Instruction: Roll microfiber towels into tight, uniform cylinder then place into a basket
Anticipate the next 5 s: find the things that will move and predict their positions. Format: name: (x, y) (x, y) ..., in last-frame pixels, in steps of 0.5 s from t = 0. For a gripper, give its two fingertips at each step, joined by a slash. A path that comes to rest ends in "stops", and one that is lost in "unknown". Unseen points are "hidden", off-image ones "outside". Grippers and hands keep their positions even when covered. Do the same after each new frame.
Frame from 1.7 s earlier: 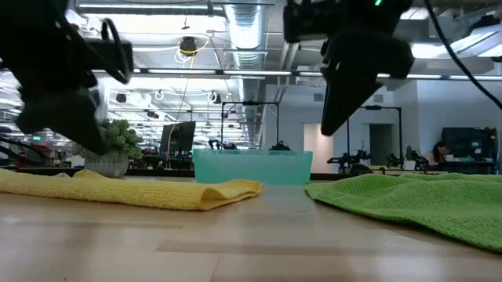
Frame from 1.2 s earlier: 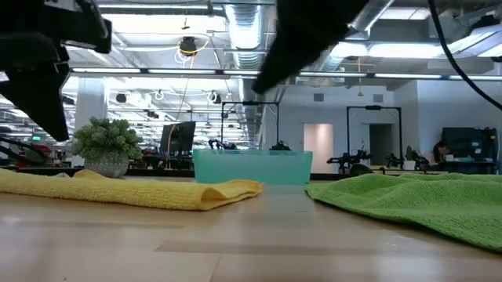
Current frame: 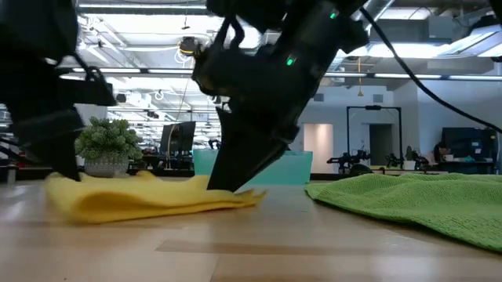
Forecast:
yellow microfiber towel: (144, 197) (126, 202) (118, 204) (118, 203) (128, 206) (136, 208) stops
robot's left gripper: (85, 178)/(85, 178) (122, 152)/(122, 152) (141, 150)/(141, 150) (140, 184)/(140, 184) (180, 193)/(180, 193) (200, 171)/(200, 171) (160, 95)/(160, 95) (87, 38)/(87, 38) outside outside outside
robot's right gripper: (208, 213)/(214, 212) (207, 186)/(211, 187) (264, 131)/(265, 128) (305, 169)/(304, 162) (309, 158)/(309, 152) (324, 133)/(324, 128) (327, 126)/(325, 120) (289, 91)/(287, 92) (279, 88)/(278, 88) (278, 91)/(277, 92) (271, 77)/(269, 82)

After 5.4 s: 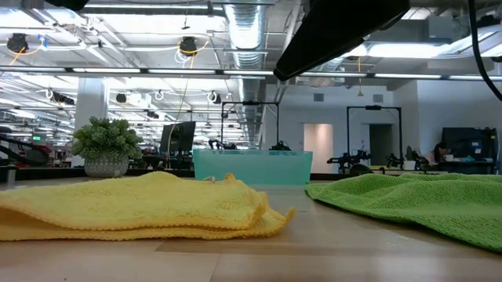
yellow microfiber towel: (136, 208) (136, 208) (136, 208) (136, 208) (136, 208) (136, 207) (144, 203) (154, 167) (158, 121) (163, 154) (171, 173)
robot's left gripper: outside (76, 18)/outside (29, 115)/outside (16, 111)/outside (12, 208)/outside (27, 225)/outside (33, 221)/(32, 221) (17, 119)/(17, 119) outside (97, 105)/(97, 105) (130, 123)/(130, 124)
robot's right gripper: (271, 77)/(269, 82) (281, 94)/(276, 99) (258, 132)/(247, 129) (227, 170)/(217, 157) (214, 222)/(202, 206) (239, 241)/(226, 223) (232, 230)/(231, 229) (234, 165)/(233, 164) (231, 62)/(231, 62) (219, 118)/(220, 117) (230, 155)/(231, 155)

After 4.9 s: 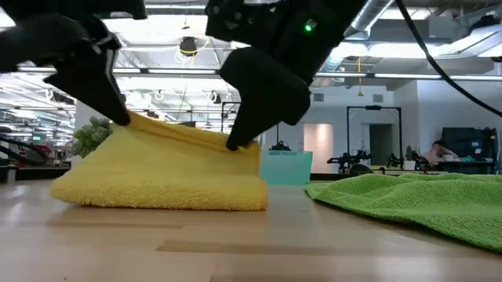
yellow microfiber towel: (169, 172) (179, 174) (187, 175) (202, 184) (202, 186) stops
robot's left gripper: (126, 122)/(126, 122) (141, 128)/(141, 128) (137, 134)/(136, 135) (141, 131)/(138, 137) (160, 122)/(155, 125) (159, 122)/(155, 125) (144, 122)/(136, 124) (118, 110)/(101, 117) (129, 155)/(115, 165) (131, 166)/(109, 179) (152, 162)/(128, 179)
robot's right gripper: (228, 151)/(228, 151) (238, 159)/(238, 158) (241, 162)/(242, 162) (248, 166)/(250, 165) (249, 173)/(252, 171) (253, 177)/(259, 171) (273, 140)/(277, 135) (267, 155)/(267, 147) (242, 140)/(242, 136) (243, 142)/(243, 136) (264, 186)/(260, 169)

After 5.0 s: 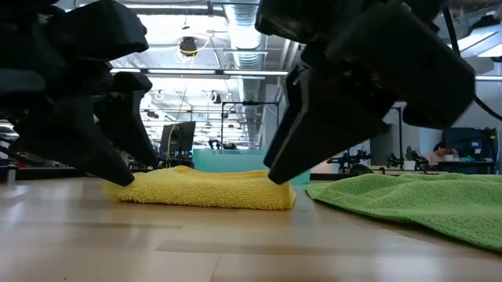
yellow microfiber towel: (200, 189) (200, 189) (200, 188) (202, 188) (205, 187) (175, 186) (132, 175) (110, 169) (97, 182) (97, 189) (89, 181)
robot's left gripper: (152, 162)/(128, 179) (149, 182)/(124, 202) (146, 197)/(131, 214) (140, 207)/(139, 208) (137, 207)/(136, 208) (102, 209)/(100, 209) outside outside outside outside outside
robot's right gripper: (264, 186)/(260, 169) (252, 187)/(252, 172) (251, 188)/(251, 173) (251, 189)/(250, 173) (254, 230)/(250, 205) (245, 212)/(245, 211) (197, 157)/(198, 157) (190, 145)/(191, 145) (185, 204)/(187, 204) stops

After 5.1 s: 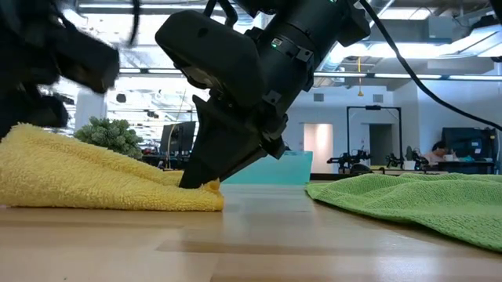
yellow microfiber towel: (86, 179) (86, 179) (87, 180) (92, 186) (91, 183) (92, 185) (96, 189) (98, 191) (108, 180) (106, 179) (103, 183)
robot's left gripper: outside (65, 62)/(40, 41) (85, 134)/(63, 128) (64, 176)/(46, 176) (63, 132)/(44, 123) (59, 139)/(32, 131) (49, 181)/(30, 178) (36, 189)/(16, 187) (29, 192)/(8, 191) (28, 193)/(7, 191) (25, 194)/(4, 193)
robot's right gripper: (185, 207)/(187, 207) (184, 207)/(186, 207) (185, 207)/(186, 207) (185, 207)/(186, 207) (185, 207)/(186, 207) (185, 207)/(186, 207) (183, 207)/(186, 207) (173, 200)/(185, 201) (183, 140)/(187, 140) (177, 144)/(178, 137) (165, 115)/(167, 109)

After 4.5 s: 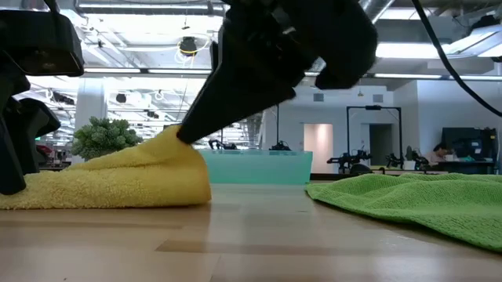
yellow microfiber towel: (106, 179) (103, 183) (100, 186) (97, 189) (96, 188) (92, 186) (92, 186) (92, 186) (92, 186) (96, 187) (103, 185)
robot's left gripper: (28, 193)/(7, 191) (25, 194)/(4, 193) (22, 196)/outside (19, 197)/outside (21, 191)/outside (32, 125)/outside (16, 139)/outside (21, 132)/outside (24, 161)/outside (20, 199)/outside outside
robot's right gripper: (177, 144)/(178, 137) (165, 115)/(167, 109) (163, 166)/(165, 155) (165, 216)/(172, 195) (170, 213)/(171, 211) (173, 215)/(174, 214) (173, 217)/(174, 215) (173, 218)/(174, 217) (173, 218)/(174, 216) (173, 219)/(174, 217) (130, 191)/(132, 192)

